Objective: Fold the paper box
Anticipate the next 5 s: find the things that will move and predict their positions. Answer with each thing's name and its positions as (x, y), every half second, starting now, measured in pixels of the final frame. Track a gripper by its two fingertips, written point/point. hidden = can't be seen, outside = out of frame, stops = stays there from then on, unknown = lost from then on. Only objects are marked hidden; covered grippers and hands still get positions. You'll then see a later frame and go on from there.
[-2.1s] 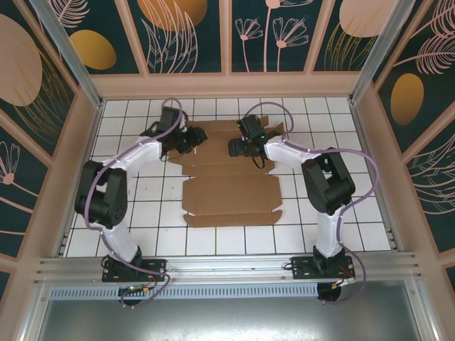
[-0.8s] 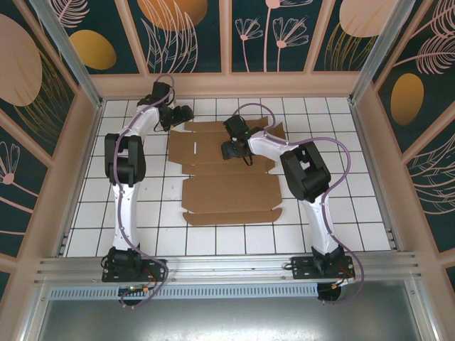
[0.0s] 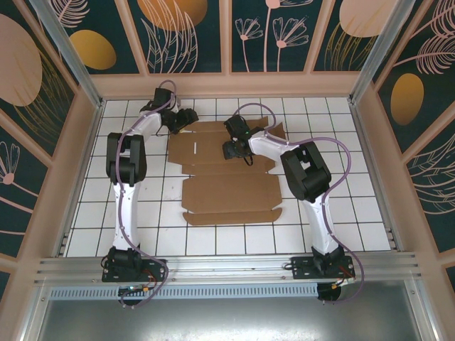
robot's left gripper: (186, 127)/(196, 120) (198, 123)/(208, 116) (187, 124)/(198, 116) (165, 144)/(178, 137) (180, 148)/(188, 142) (186, 144)/(190, 141) (203, 143)/(214, 137) (205, 144)/(216, 138) (175, 139)/(189, 133) (179, 141)/(180, 141) (182, 143)/(190, 144)

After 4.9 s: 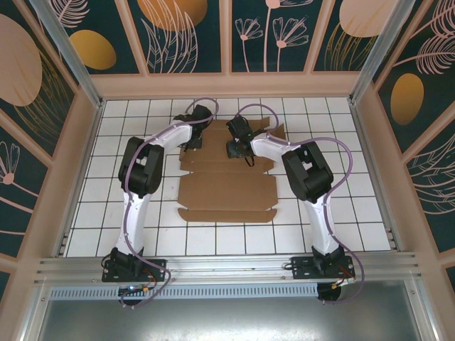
brown cardboard box blank: (229, 171) (229, 171) (229, 171) (229, 171) (229, 171) (228, 172) (225, 175) (225, 175) (225, 174) (222, 168) (219, 165)
robot's left gripper: (182, 143)/(186, 143) (168, 136)/(183, 131) (178, 169)/(192, 163) (190, 162)/(202, 156) (198, 162)/(209, 157) (189, 129)/(200, 124) (187, 121)/(198, 116) (213, 169)/(217, 167) (215, 162)/(215, 162) (218, 146)/(218, 146) (211, 144)/(211, 144)
robot's right gripper: (233, 154)/(244, 152) (233, 154)/(244, 152) (233, 154)/(244, 152) (233, 154)/(244, 152) (233, 154)/(244, 152) (233, 153)/(244, 152) (255, 134)/(267, 135) (245, 131)/(252, 131) (241, 150)/(241, 150) (245, 166)/(247, 166) (258, 137)/(272, 139)

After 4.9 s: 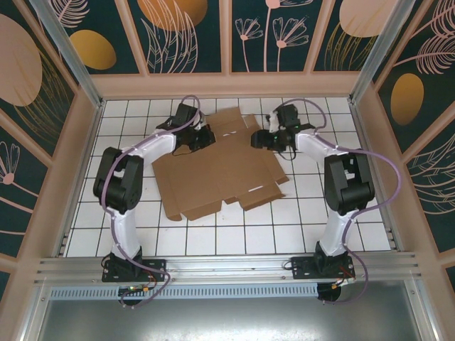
brown cardboard box blank: (219, 165) (219, 165) (219, 165) (217, 164) (215, 161) (212, 160) (211, 160) (211, 160) (210, 159) (210, 157) (210, 154)
robot's left gripper: (213, 141)/(213, 141) (207, 161)/(207, 161) (207, 160)/(207, 160) (207, 160)/(207, 160) (204, 149)/(208, 145) (211, 110)/(218, 102) (218, 107)/(226, 97) (226, 113)/(232, 105) (229, 108)/(229, 108) (227, 112)/(227, 112) (220, 104)/(220, 104)
robot's right gripper: (252, 143)/(265, 145) (259, 141)/(273, 143) (259, 146)/(268, 149) (261, 149)/(263, 149) (255, 140)/(257, 139) (243, 126)/(245, 124) (240, 125)/(242, 123) (238, 126)/(240, 124) (236, 124)/(238, 122) (225, 118)/(232, 113) (205, 191)/(205, 191)

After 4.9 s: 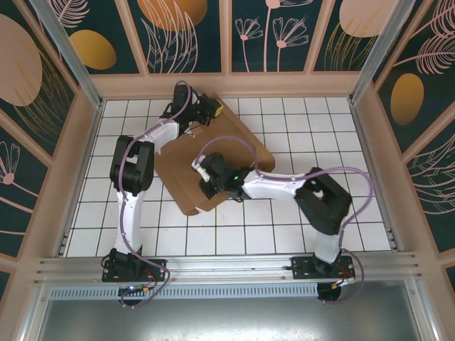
brown cardboard box blank: (210, 155) (210, 151) (222, 149) (214, 145) (217, 153) (220, 158) (216, 167) (211, 173) (211, 171) (211, 168) (211, 167)
robot's left gripper: (222, 107)/(222, 107) (208, 102)/(208, 102) (200, 104)/(200, 103) (200, 100)/(200, 100) (202, 103)/(202, 103) (190, 115)/(190, 115) (189, 122)/(189, 122) (186, 125)/(186, 125) (186, 126)/(186, 126) (185, 127)/(185, 127) (192, 129)/(194, 121)
robot's right gripper: (204, 181)/(204, 181) (214, 186)/(214, 186) (243, 176)/(243, 176) (246, 170)/(247, 169) (195, 166)/(200, 164) (214, 186)/(217, 184) (222, 165)/(230, 162) (229, 136)/(234, 147) (232, 131)/(234, 144) (235, 130)/(235, 132) (237, 128)/(237, 128)

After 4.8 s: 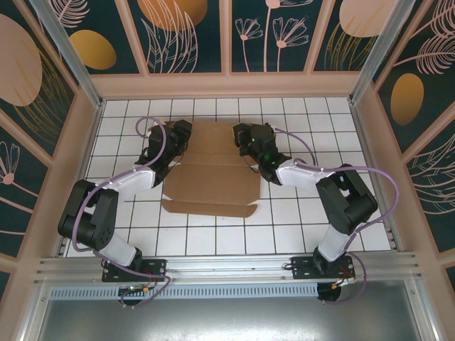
robot's left gripper: (187, 131)/(189, 123) (198, 131)/(199, 124) (198, 130)/(199, 124) (196, 125)/(196, 125) (191, 129)/(191, 129) (189, 132)/(189, 132) stops
robot's right gripper: (235, 126)/(235, 127) (237, 126)/(237, 127) (236, 128)/(236, 128) (234, 127)/(236, 135) (228, 152)/(228, 152) (231, 187)/(231, 187) (235, 181)/(235, 181) (228, 146)/(238, 145) (235, 129)/(247, 131) (228, 128)/(236, 132) (250, 138)/(257, 139)

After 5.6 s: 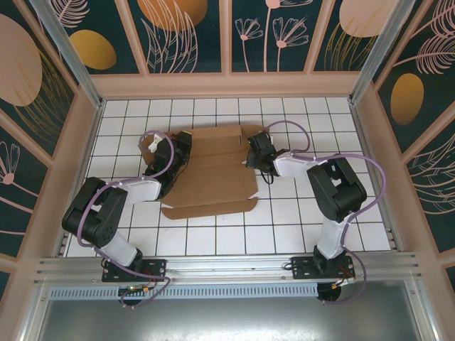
robot's right gripper: (256, 159)/(257, 159) (248, 152)/(248, 152) (243, 155)/(246, 155) (292, 127)/(295, 128) (266, 131)/(270, 130) (246, 148)/(251, 146) (243, 152)/(250, 147) (242, 150)/(248, 144) (236, 148)/(245, 141) (234, 146)/(245, 138) (238, 140)/(242, 137)

